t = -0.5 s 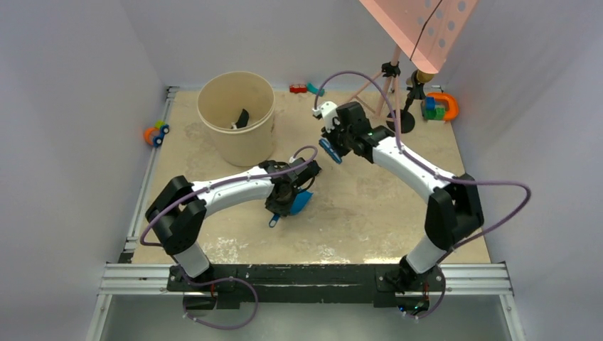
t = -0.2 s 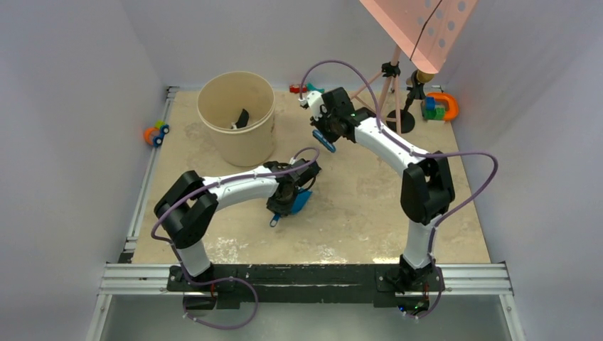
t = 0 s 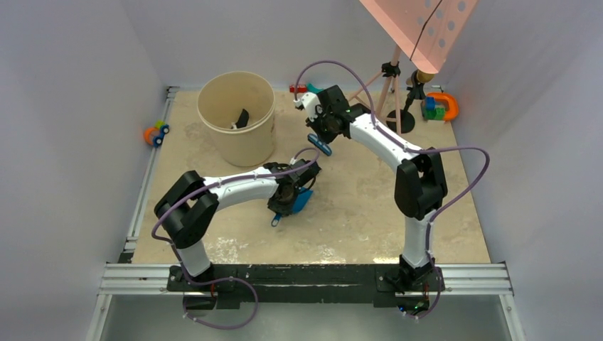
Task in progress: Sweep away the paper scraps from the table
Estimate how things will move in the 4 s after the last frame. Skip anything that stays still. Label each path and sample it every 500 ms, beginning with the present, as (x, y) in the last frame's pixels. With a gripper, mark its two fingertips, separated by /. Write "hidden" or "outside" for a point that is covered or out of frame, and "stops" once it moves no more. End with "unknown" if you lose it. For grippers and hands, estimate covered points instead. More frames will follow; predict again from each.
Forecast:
blue dustpan: (296, 203) (297, 192) (298, 180) (295, 161) (268, 95) (263, 92) (292, 117) (298, 173) (291, 187)
blue hand brush: (320, 143) (332, 142) (345, 141) (356, 141) (358, 148) (359, 147) (358, 151) (361, 167) (363, 179)
black paper scrap: hidden hidden hidden (292, 165) (262, 104) (242, 117) hidden (242, 119) (242, 119)
robot's left gripper: (278, 212)/(283, 214) (279, 210)/(284, 212) (279, 210)/(284, 212) (278, 176)/(284, 178) (264, 117)/(268, 114) (257, 95)/(256, 90) (293, 139)/(296, 137) (285, 196)/(290, 196) (266, 194)/(291, 200)
robot's right gripper: (321, 138)/(321, 137) (309, 162)/(310, 162) (338, 145)/(339, 145) (365, 141)/(366, 141) (367, 147)/(368, 147) (368, 147)/(370, 147) (369, 151)/(370, 151) (370, 181)/(370, 182) (370, 151)/(385, 165)

